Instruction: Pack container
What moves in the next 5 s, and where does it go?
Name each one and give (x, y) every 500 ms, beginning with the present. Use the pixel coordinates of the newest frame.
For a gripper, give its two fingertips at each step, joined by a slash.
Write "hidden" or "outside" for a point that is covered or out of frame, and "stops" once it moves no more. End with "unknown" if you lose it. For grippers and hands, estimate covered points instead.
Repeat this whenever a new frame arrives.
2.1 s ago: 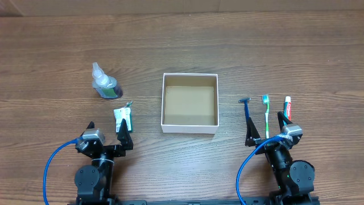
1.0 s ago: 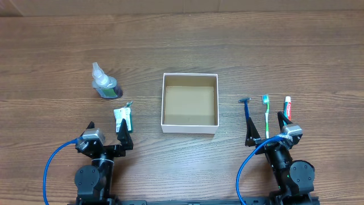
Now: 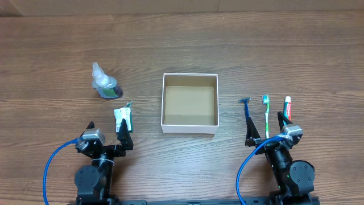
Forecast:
robot's left gripper: (94, 123)/(123, 120) (94, 123)/(123, 120) (94, 123)/(123, 120) (94, 123)/(123, 120) (94, 123)/(123, 120) (94, 122)/(123, 120) (109, 120)/(138, 127) (71, 89)/(111, 93) (86, 61)/(118, 58) (92, 71)/(119, 64) (96, 69)/(111, 66)
robot's right gripper: (250, 119)/(278, 114) (249, 119)/(278, 113) (259, 111)/(290, 108) (265, 91)/(298, 93) (288, 101)/(317, 114) (280, 113)/(303, 127) stops

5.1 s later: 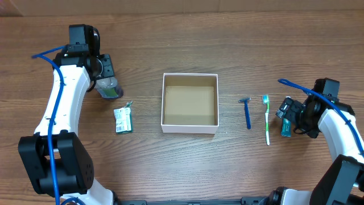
clear soap pump bottle: (106, 84) (106, 84) (138, 81) (170, 78) (181, 82) (185, 86) (182, 83) (179, 82) stops
robot's left gripper: (95, 70)/(109, 66) (95, 69)/(103, 67) (99, 58)/(107, 56) (155, 55)/(165, 55) (183, 62)/(192, 64) (182, 64)/(191, 65) (174, 61)/(183, 60) (174, 65)/(183, 64) (164, 65)/(189, 65) (107, 79)/(144, 80) (121, 105)/(152, 109)

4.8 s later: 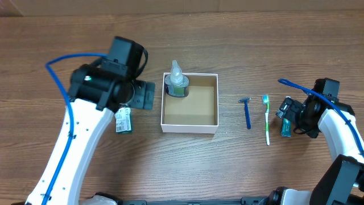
green and white packet: (123, 120) (123, 120) hidden (123, 120) (123, 120) (123, 120) hidden hidden hidden hidden (178, 113)
robot's left gripper: (113, 92)/(148, 97) (116, 117)/(145, 115) (112, 130)/(139, 124) (113, 120)/(137, 114) (113, 122)/(135, 118) (113, 123)/(136, 119) (118, 123)/(130, 121) (120, 97)/(135, 96) (161, 94)/(177, 93) (170, 101)/(185, 100) (169, 105)/(188, 104)

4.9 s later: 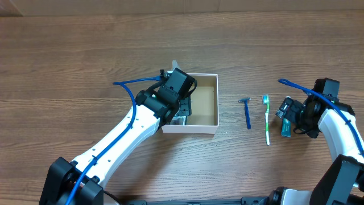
robot's left gripper: (168, 104)/(187, 103) (143, 102)/(171, 99) (86, 106)/(116, 92) stops
robot's right gripper: (279, 113)/(302, 127) (279, 113)/(302, 127) (279, 113)/(302, 127) (279, 113)/(302, 127) (279, 112)/(302, 126) (282, 104)/(306, 114) (287, 107)/(298, 110) (287, 105)/(292, 107) (283, 105)/(295, 109) (282, 105)/(295, 109) (285, 108)/(286, 108)

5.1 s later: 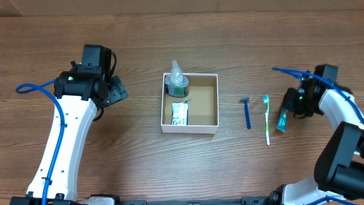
toothpaste tube: (284, 112) (241, 89) (212, 95) (204, 100) (201, 105) (198, 109) stops
green toothbrush: (267, 119) (267, 119) (267, 119) (267, 119) (267, 119) (267, 119) (267, 119) (268, 120) (270, 122) (270, 110) (234, 92)
robot's right gripper: (284, 103)/(285, 103) (235, 79)/(236, 79) (202, 84)/(203, 84) (195, 87)/(208, 84) (213, 85)/(241, 83) (253, 97)/(281, 102) (259, 113)/(285, 121) (266, 117)/(277, 120) (271, 119)/(273, 120) (270, 108)/(271, 108) (232, 89)/(234, 90)

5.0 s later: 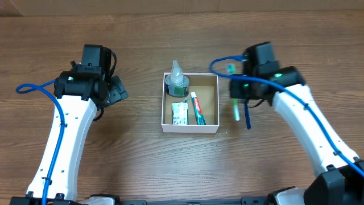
green toothbrush: (234, 92) (204, 105) stops
blue razor: (247, 112) (247, 112) (247, 112) (247, 112) (247, 112) (247, 112) (248, 113) (249, 113) (251, 111) (234, 86) (212, 83)
robot's right gripper: (232, 89)/(234, 90) (198, 88)/(202, 87) (222, 96)/(236, 95) (243, 108)/(262, 109) (246, 115)/(262, 116) (247, 118)/(258, 118) (249, 119)/(255, 119) (250, 120)/(254, 120) (252, 118)/(253, 118) (242, 85)/(243, 85) (205, 91)/(206, 90)

